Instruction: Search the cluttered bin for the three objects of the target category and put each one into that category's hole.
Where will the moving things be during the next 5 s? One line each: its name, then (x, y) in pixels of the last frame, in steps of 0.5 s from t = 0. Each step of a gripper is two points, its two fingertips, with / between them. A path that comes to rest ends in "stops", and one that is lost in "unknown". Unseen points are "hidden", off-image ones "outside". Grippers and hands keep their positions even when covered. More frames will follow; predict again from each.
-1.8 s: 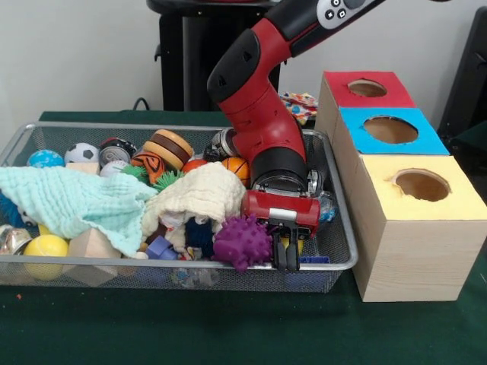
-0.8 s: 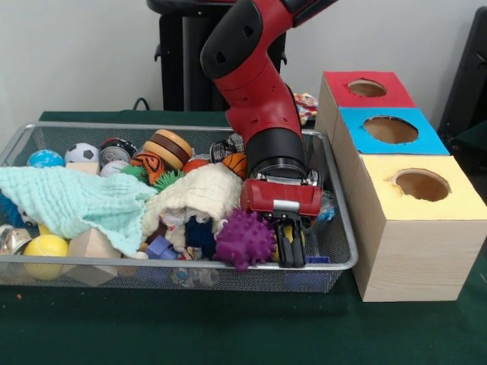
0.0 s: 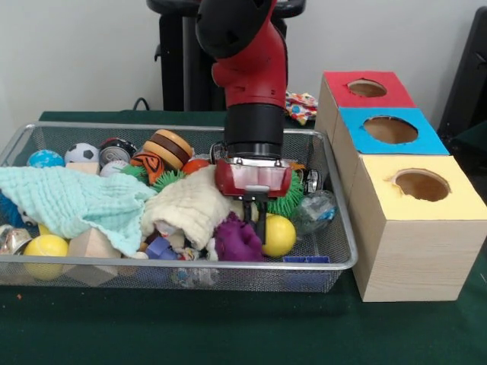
yellow smiley ball: (276, 236) (287, 242) (282, 240) (282, 239) (292, 239) (298, 239) stops
purple spiky toy: (238, 243) (231, 249) (235, 245) (237, 242) (245, 243) (250, 244) stops
gripper: (258, 245)/(258, 245) (243, 253)/(243, 253) (271, 245)/(271, 245) (245, 235)/(245, 235) (269, 226)/(269, 226) (263, 195)/(263, 195) (272, 179)/(272, 179) (286, 178)/(286, 178) (315, 177)/(289, 178) (324, 174)/(298, 176) (333, 176)/(307, 177)

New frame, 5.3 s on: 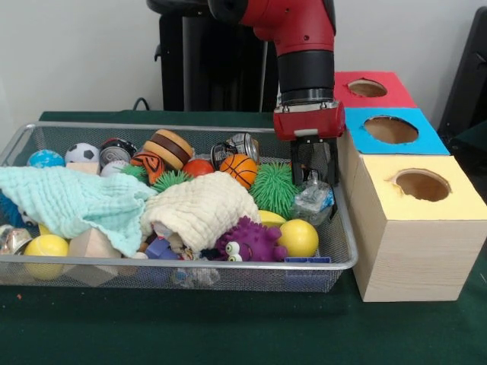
yellow smiley ball: (298, 239) (297, 240) (296, 240) (295, 237) (286, 237) (275, 244) (281, 252) (289, 256) (291, 254) (290, 251) (288, 250)
purple spiky toy: (250, 244) (248, 245) (246, 246) (246, 247) (240, 249) (230, 253) (231, 256) (233, 256) (235, 255) (236, 254) (238, 253)
cream cloth: (199, 208) (199, 209) (199, 210) (199, 211) (194, 212) (186, 214) (185, 216) (187, 216) (191, 216) stops
crushed clear plastic bottle: (312, 203) (309, 210) (305, 222) (306, 232) (307, 240) hidden hidden hidden (300, 252) (298, 248) (294, 240)
green spiky ball: (276, 190) (275, 191) (275, 193) (275, 196) (273, 196) (272, 192) (275, 196) hidden (272, 199) stops
gripper: (327, 182)/(300, 183) (323, 190)/(297, 192) (314, 212)/(289, 213) (316, 225)/(290, 226) (315, 234)/(289, 239) (296, 272)/(270, 277) (311, 274)/(284, 278) (311, 274)/(285, 278) (308, 275)/(285, 278) (305, 264)/(286, 264) (309, 252)/(309, 252)

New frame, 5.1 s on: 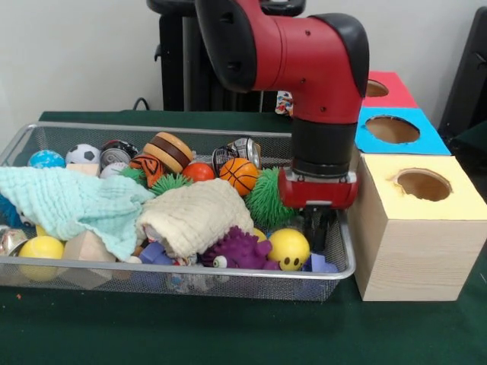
purple spiky toy: (239, 253) (239, 253) (239, 253) (239, 253) (240, 253) (242, 252) (241, 253) (239, 254) (239, 255) (236, 256) (230, 258)
crushed clear plastic bottle: (293, 238) (294, 235) (294, 235) (294, 235) (296, 236) (298, 237) (297, 244) (295, 257) (295, 260) (292, 262) (286, 268)
gripper: (311, 251)/(311, 251) (327, 223)/(327, 223) (327, 200)/(327, 200) (258, 225)/(228, 221) (277, 227)/(249, 225) (314, 221)/(287, 221) (309, 232)/(282, 231) (309, 248)/(281, 248) (307, 252)/(280, 253) (299, 257)/(274, 253) (289, 268)/(264, 262)

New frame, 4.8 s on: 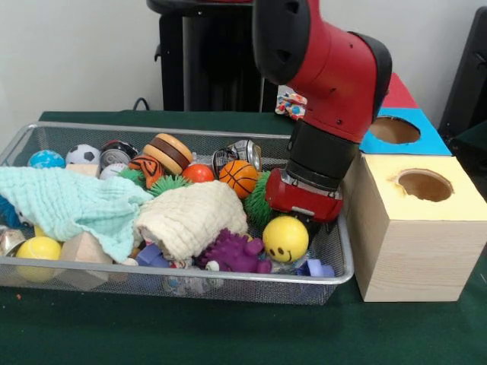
yellow smiley ball: (285, 239) (272, 252) (274, 249) (277, 252) (273, 256) (263, 253) (246, 261) (231, 363) hidden hidden hidden
purple spiky toy: (233, 256) (225, 261) (226, 261) (228, 261) (226, 261) (223, 261) (221, 261) (232, 260) stops
cream cloth: (191, 219) (189, 223) (189, 223) (189, 223) (188, 223) (183, 223) (181, 223) (189, 223) (189, 223) (180, 225) (180, 225)
crushed clear plastic bottle: (288, 265) (282, 273) (285, 269) (291, 265) (288, 261) (279, 255) (263, 255) (274, 263) (275, 265) (278, 265) (284, 262)
blue toy brick: (314, 277) (314, 277) (317, 276) (321, 274) (320, 270) (314, 268) (316, 263) (305, 264) (306, 264) (304, 266) (304, 272)
green spiky ball: (271, 201) (268, 204) (268, 204) (268, 206) hidden (263, 213) (262, 211) (265, 208) stops
small orange basketball: (238, 179) (237, 182) (237, 182) (235, 181) (227, 180) (213, 177) (212, 177) (221, 176) (223, 179) (221, 179) (228, 179)
gripper: (294, 258)/(269, 252) (283, 285)/(258, 278) (284, 285)/(259, 277) (295, 287)/(268, 280) (292, 272)/(265, 266) (280, 261)/(251, 257) (276, 256)/(244, 252) (296, 223)/(261, 220) (279, 249)/(244, 246) (263, 283)/(230, 280) (257, 293)/(226, 290)

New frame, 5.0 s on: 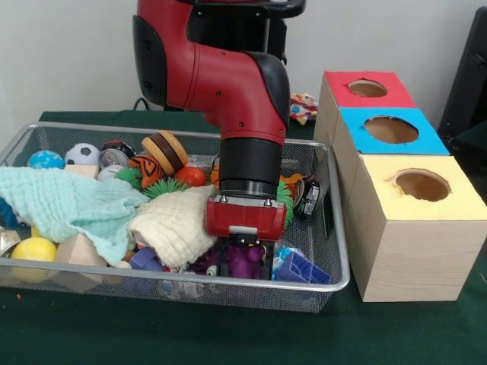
cream cloth: (180, 225) (187, 223) stops
blue toy brick: (303, 273) (309, 267) (308, 262) stops
gripper: (257, 293)/(226, 290) (276, 278)/(243, 278) (324, 253)/(290, 256) (329, 255)/(297, 257) (328, 255)/(296, 255) (333, 238)/(301, 239) (346, 228)/(313, 229) (332, 236)/(298, 237) (270, 254)/(236, 247) (200, 240)/(172, 223) (201, 295)/(167, 290)

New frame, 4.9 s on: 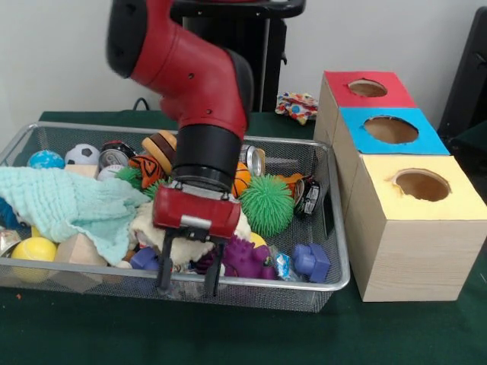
cream cloth: (189, 225) (190, 229) (183, 236) (182, 239) (181, 240) (181, 242) (181, 245) (180, 249) (181, 249) (182, 250) (184, 251)
gripper: (199, 299)/(165, 294) (217, 332)/(182, 331) (277, 355)/(243, 360) outside outside outside (349, 329)/(317, 340) (359, 320)/(328, 331) (367, 319)/(337, 330) (373, 316)/(345, 327) (376, 316)/(348, 327)

